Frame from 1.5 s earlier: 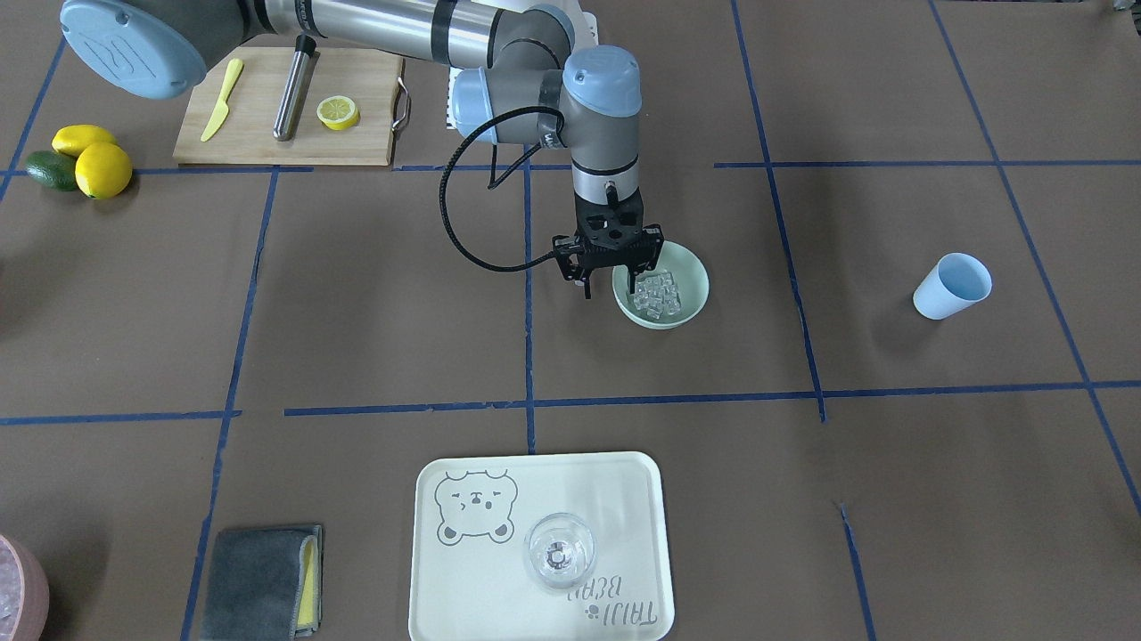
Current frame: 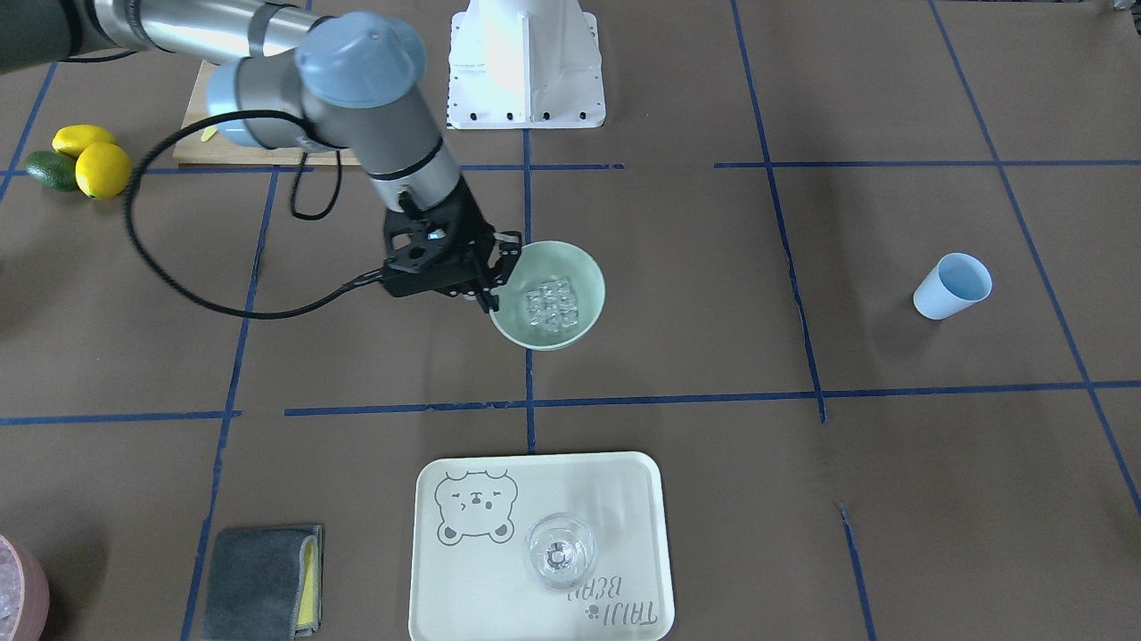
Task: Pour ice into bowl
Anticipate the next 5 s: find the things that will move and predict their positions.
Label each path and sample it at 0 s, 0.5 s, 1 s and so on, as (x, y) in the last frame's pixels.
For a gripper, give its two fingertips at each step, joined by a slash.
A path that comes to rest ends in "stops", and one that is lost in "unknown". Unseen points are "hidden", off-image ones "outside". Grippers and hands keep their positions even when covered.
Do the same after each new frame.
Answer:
green bowl with ice: (547, 294) (357, 305) (180, 315) (160, 307) (140, 299) stops
robot's right gripper: (494, 310)/(491, 311) (278, 346)/(275, 347) (128, 326)/(125, 327) (86, 310)/(83, 311) (89, 315)/(74, 320) (63, 329)/(3, 345) outside outside outside outside outside

